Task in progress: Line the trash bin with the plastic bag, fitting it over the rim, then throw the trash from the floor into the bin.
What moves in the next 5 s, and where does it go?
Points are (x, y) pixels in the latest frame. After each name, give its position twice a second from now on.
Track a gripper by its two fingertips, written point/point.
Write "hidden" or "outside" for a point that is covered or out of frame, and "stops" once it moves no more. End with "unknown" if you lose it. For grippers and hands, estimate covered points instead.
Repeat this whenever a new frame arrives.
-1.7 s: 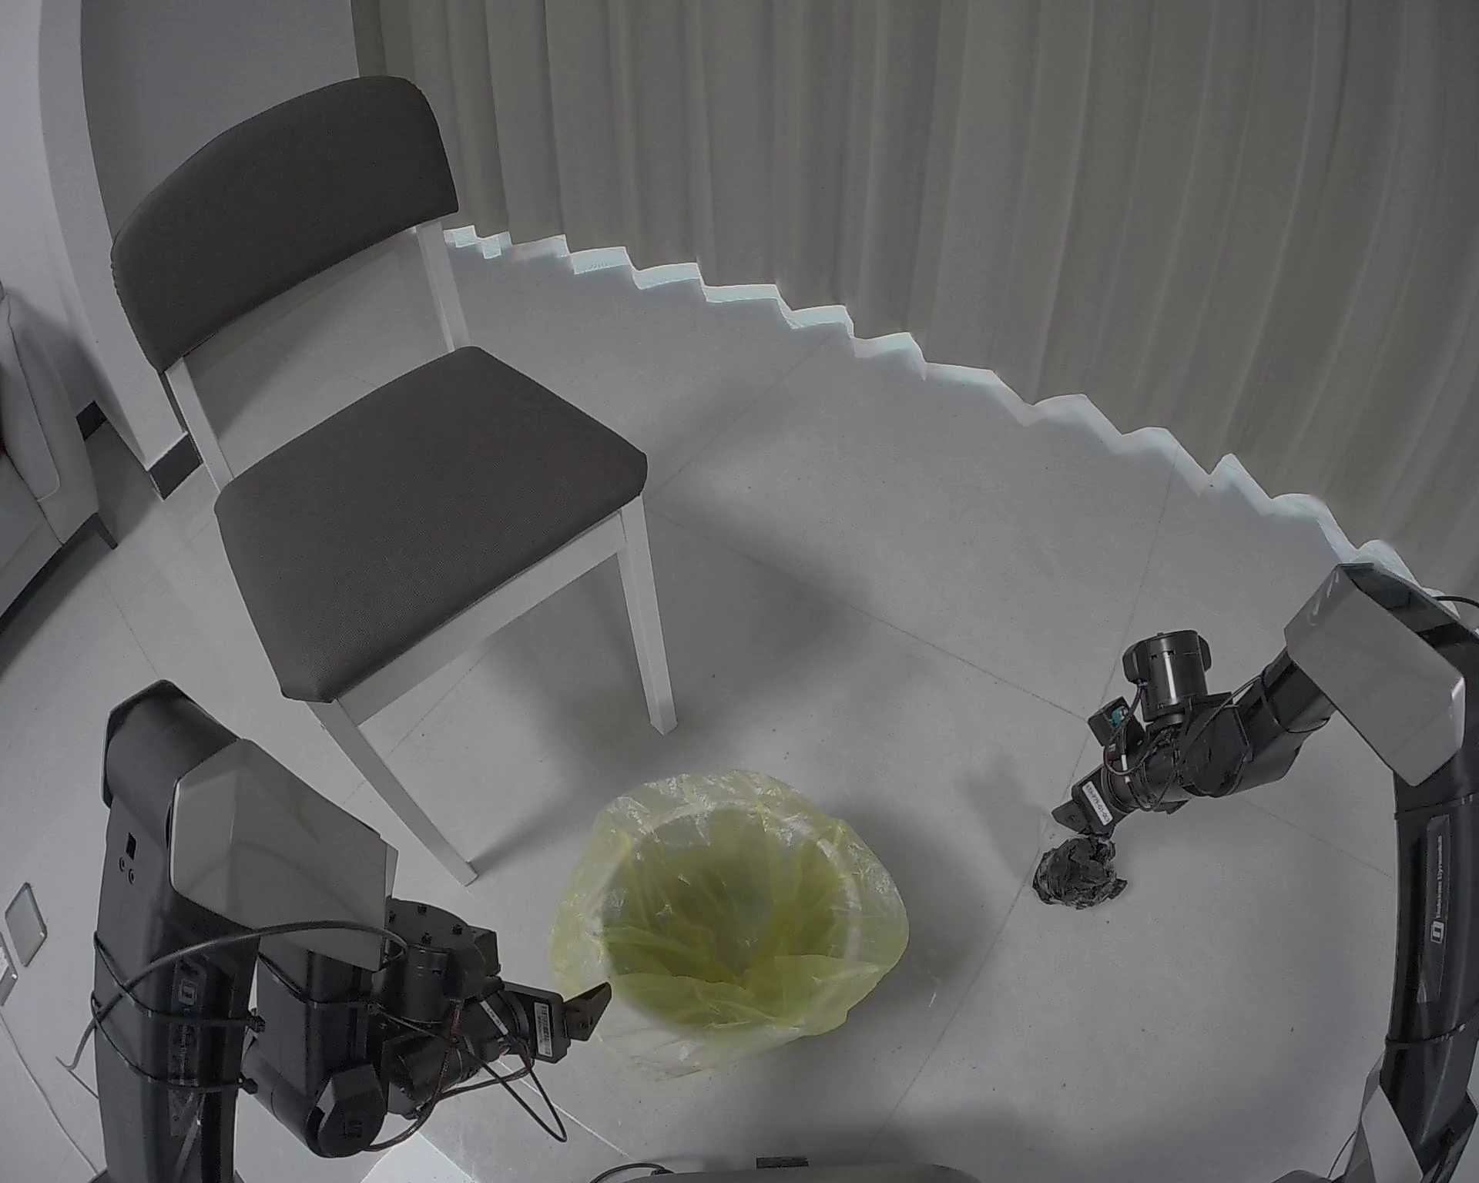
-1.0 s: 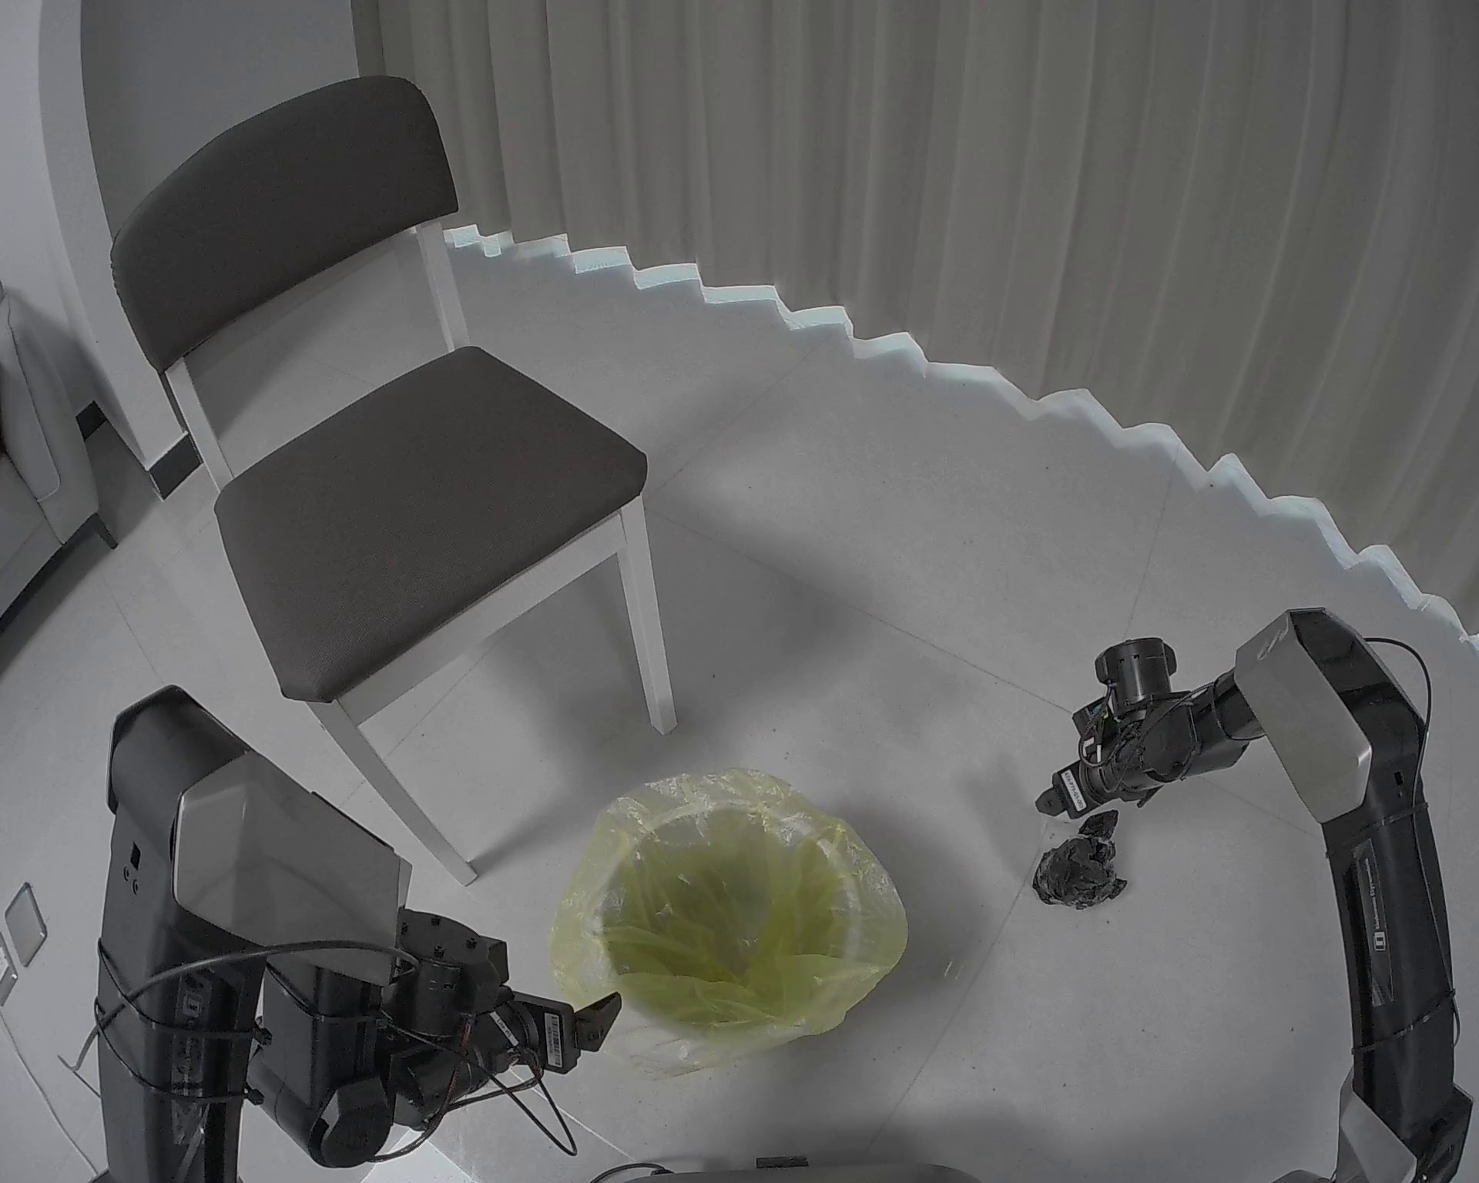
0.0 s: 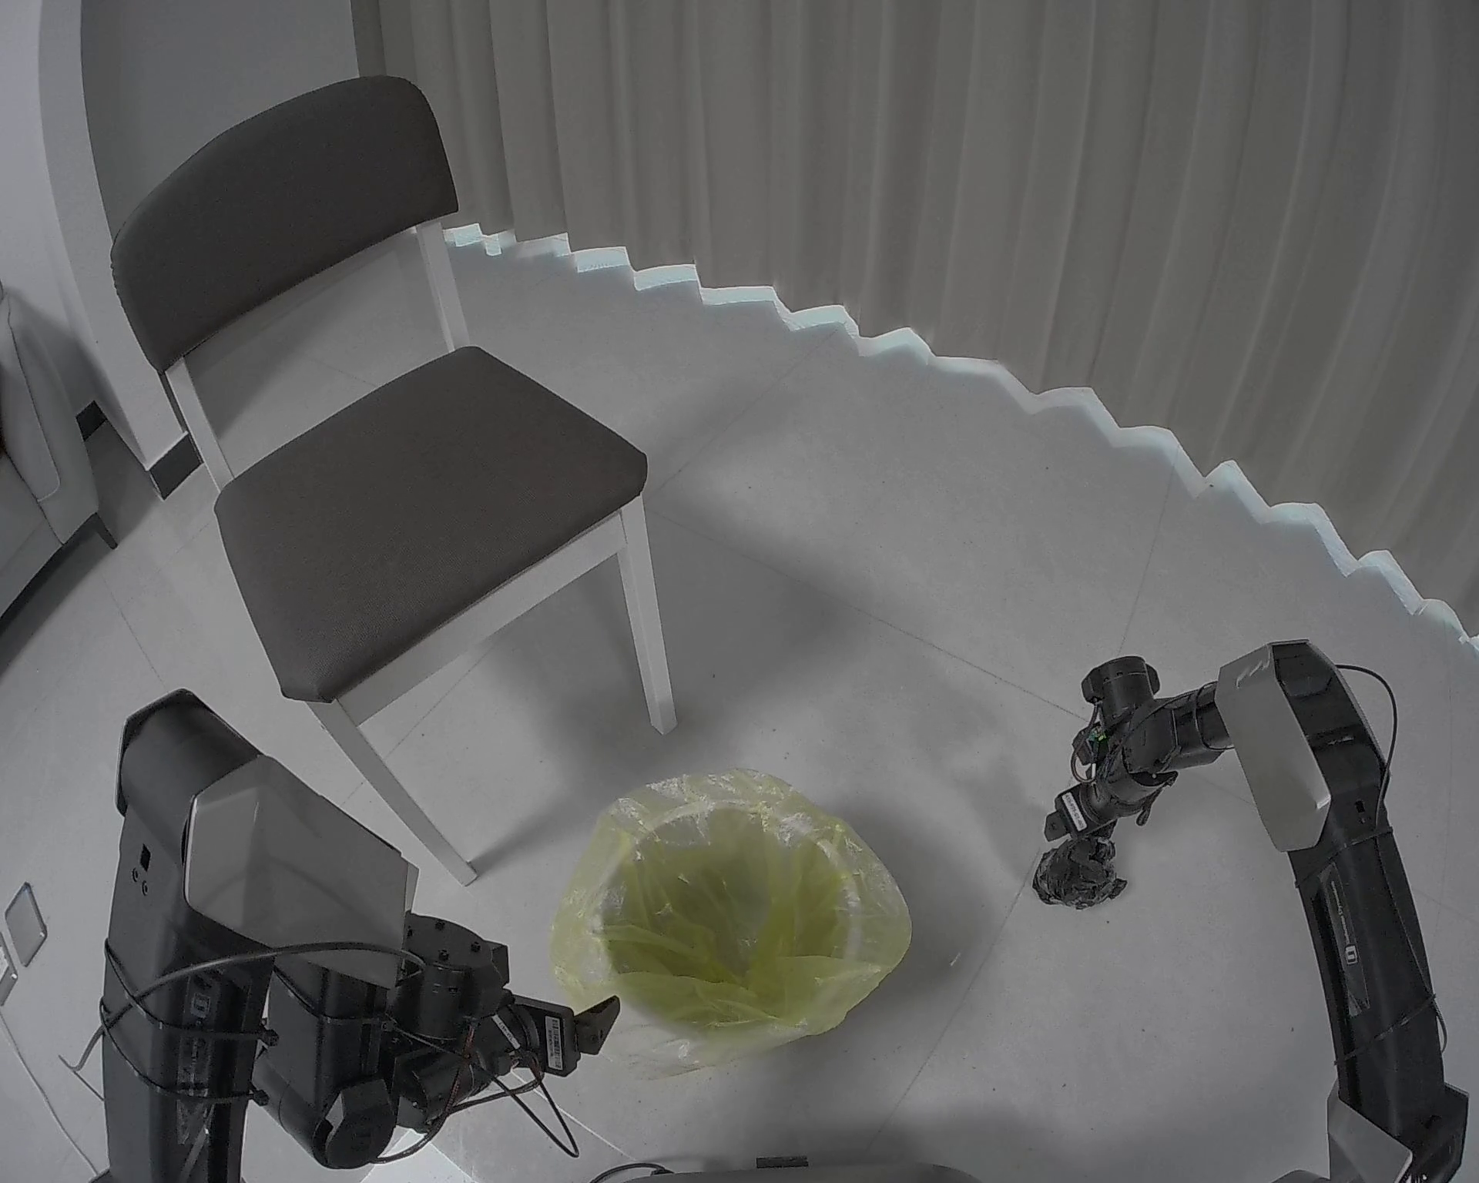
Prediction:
crumpled black plastic trash: (1077, 873) (1080, 870) (1083, 868) (1086, 828) (1016, 738) (878, 730) (779, 865) (729, 1009) (716, 999) (716, 908) (705, 924)
robot's left gripper: (508, 985)/(614, 1010) (508, 987)/(614, 1012) (505, 988)/(612, 1014) (504, 987)/(610, 1009) (502, 976)/(611, 997) (497, 957)/(607, 975) stops
robot's right gripper: (1053, 835)/(1122, 800) (1053, 863)/(1121, 830) (1087, 840)/(1090, 839) (1098, 801)/(1102, 799) (1055, 705)/(1059, 703) (905, 688)/(910, 684) (788, 853)/(792, 848) (749, 1021)/(752, 1015) (740, 985)/(743, 979) (740, 901)/(744, 896) (728, 911)/(732, 907)

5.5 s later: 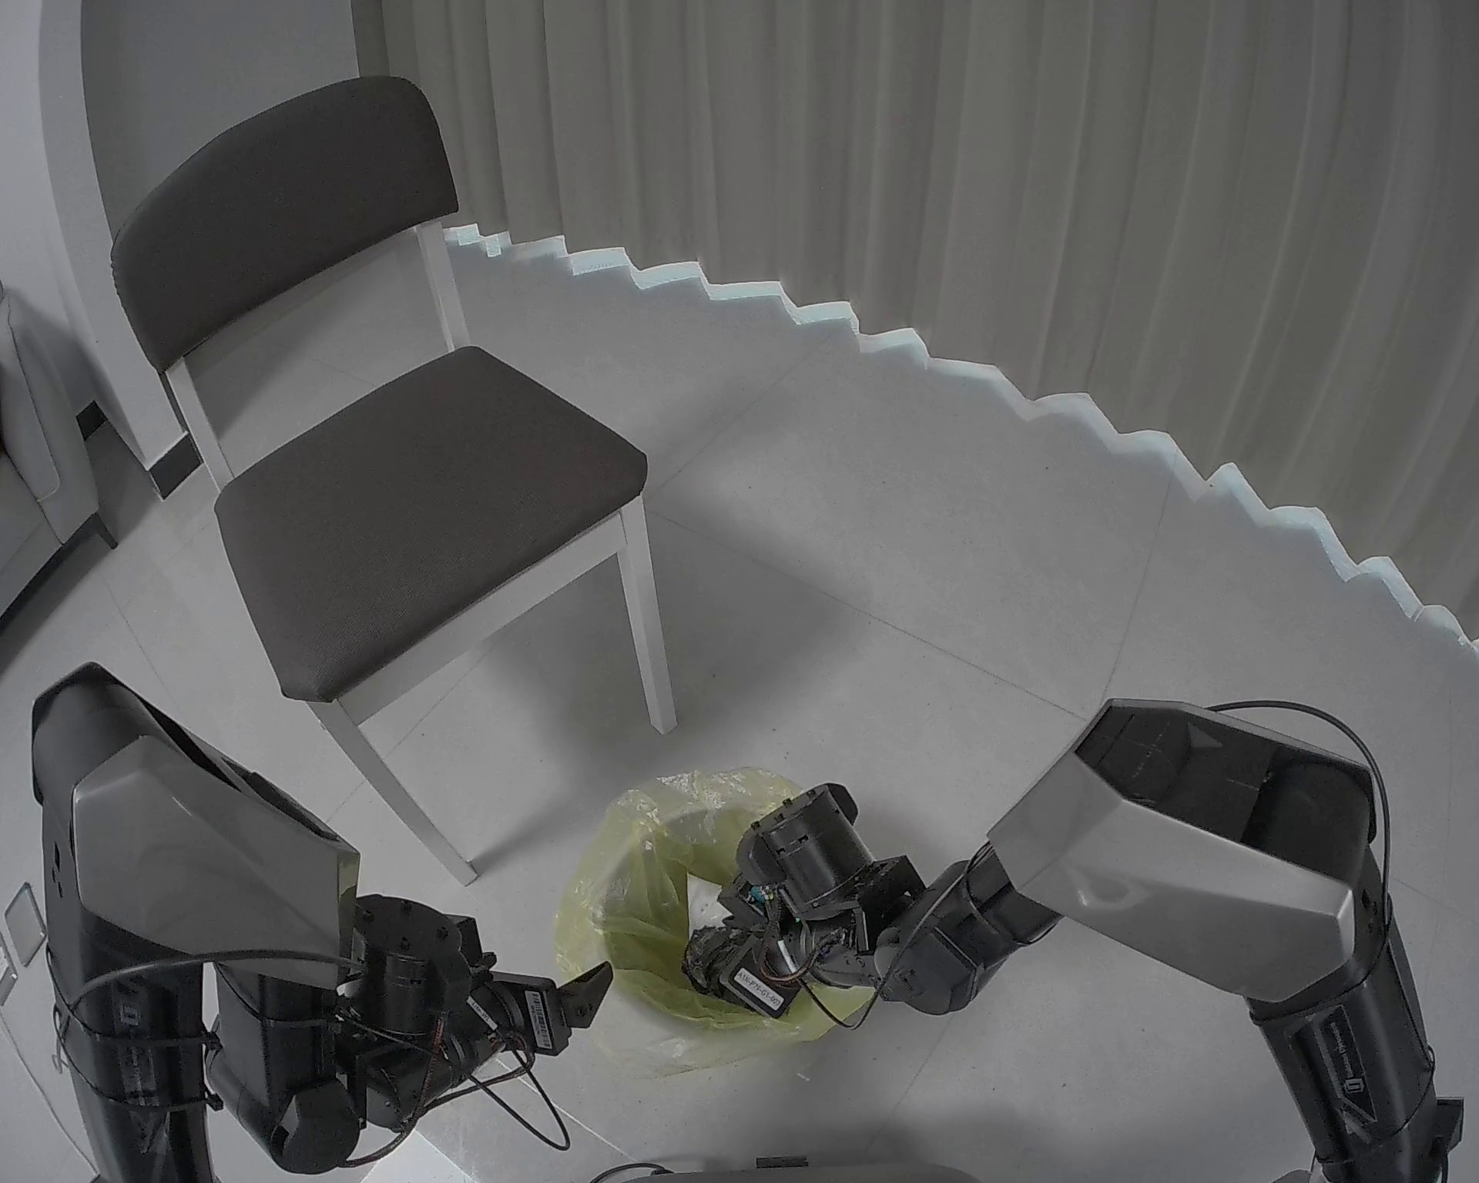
crumpled black plastic trash: (726, 952) (724, 964) (722, 977) hidden (721, 982) stops
robot's left gripper: (497, 964)/(607, 978) (497, 964)/(607, 978) (497, 965)/(607, 980) (497, 964)/(608, 979) (496, 960)/(607, 974) (482, 897)/(596, 909) (328, 745)/(443, 751) (187, 794)/(297, 812) (102, 966)/(192, 1005) (88, 1013)/(165, 1031) (80, 1015)/(159, 1036)
robot's right gripper: (742, 942)/(745, 938) (717, 980)/(767, 919) (702, 1011)/(768, 923) (669, 1090)/(725, 994) (681, 1043)/(750, 937) (894, 762)/(995, 680) (1232, 613)/(1329, 559) (1443, 714)/outside outside (1462, 1062)/outside (1464, 985)/outside

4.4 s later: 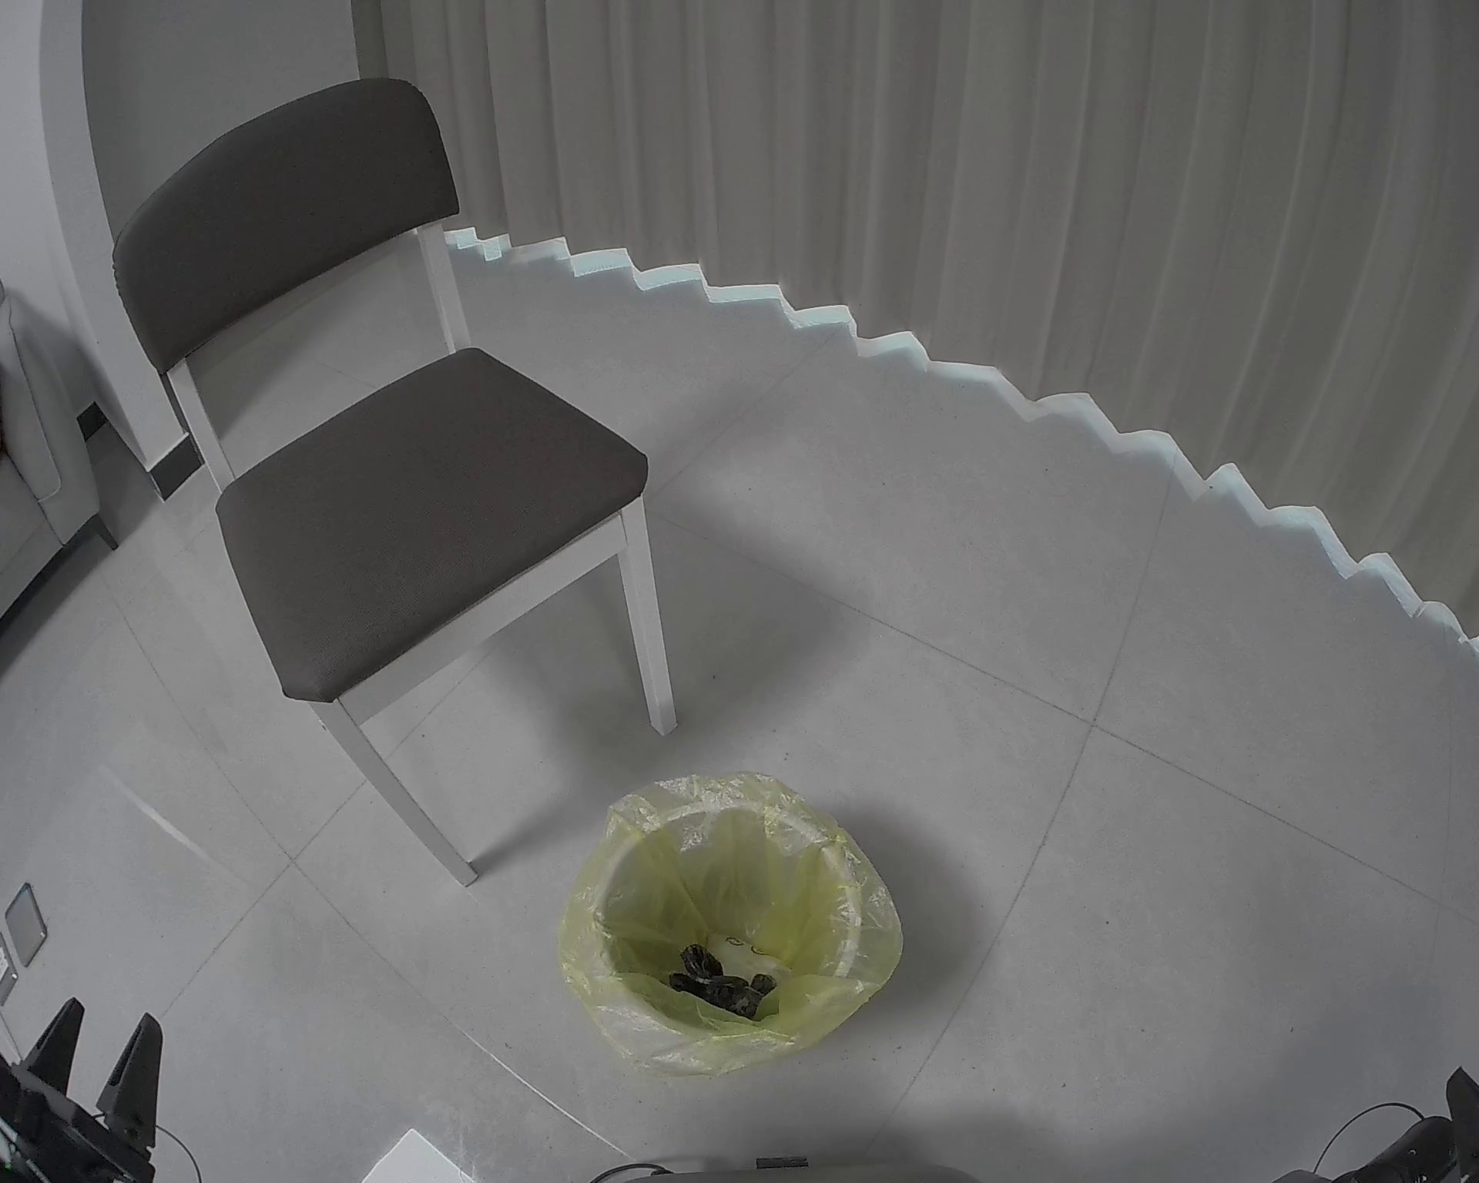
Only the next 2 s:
robot's left gripper: (86, 1008)/(163, 1029) (81, 1015)/(160, 1034) (52, 980)/(135, 1009) (51, 977)/(143, 1013) (83, 993)/(192, 1054)
robot's right gripper: (1465, 1062)/outside (1474, 991)/outside (1417, 983)/outside (1397, 994)/(1473, 925) (1395, 991)/(1474, 940)

